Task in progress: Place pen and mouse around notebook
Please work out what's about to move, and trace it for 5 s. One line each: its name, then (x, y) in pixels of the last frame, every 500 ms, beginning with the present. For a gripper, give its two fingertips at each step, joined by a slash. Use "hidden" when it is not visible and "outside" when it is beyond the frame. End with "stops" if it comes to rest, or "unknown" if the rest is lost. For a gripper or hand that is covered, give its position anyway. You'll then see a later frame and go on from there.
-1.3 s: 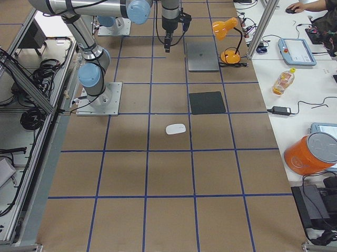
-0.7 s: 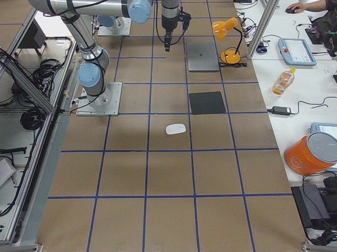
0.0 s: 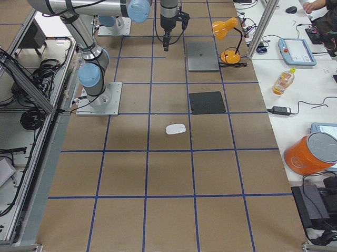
white computer mouse: (176, 129) (176, 129) (176, 129) (176, 129) (176, 129) (176, 129) (176, 129) (176, 130) (176, 130) (184, 123) (194, 114)
pink pen: hidden hidden hidden hidden (171, 9) (171, 9) (172, 13) (174, 22) (176, 30) (174, 40) (170, 51)
right gripper: (166, 51)/(166, 47) (167, 52)/(167, 48) (170, 61)/(171, 57) (177, 79)/(178, 75) (183, 104)/(184, 99) (185, 124)/(185, 119) (185, 134)/(185, 128) (183, 135)/(183, 129) (181, 136)/(181, 129) (188, 129)/(188, 122) (199, 119)/(198, 113)
left gripper: outside outside outside outside (172, 10)/(172, 7) (172, 10)/(172, 7) (173, 14)/(173, 12) (175, 23)/(174, 21) (177, 31)/(175, 30) (175, 41)/(173, 40) (172, 51)/(169, 50)

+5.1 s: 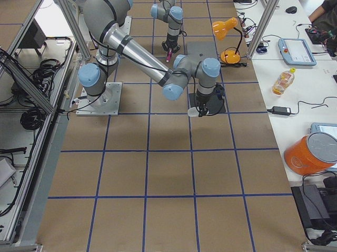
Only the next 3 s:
white computer mouse: (197, 111) (202, 105) (206, 99) stops
right gripper: (202, 117)/(201, 110) (206, 110)/(206, 104) (210, 104)/(210, 97) (212, 103)/(211, 96) (212, 104)/(211, 97) (208, 92)/(208, 87) (191, 67)/(192, 62)
left gripper: (171, 54)/(168, 54) (173, 44)/(169, 41) (175, 34)/(169, 29) outside outside outside outside

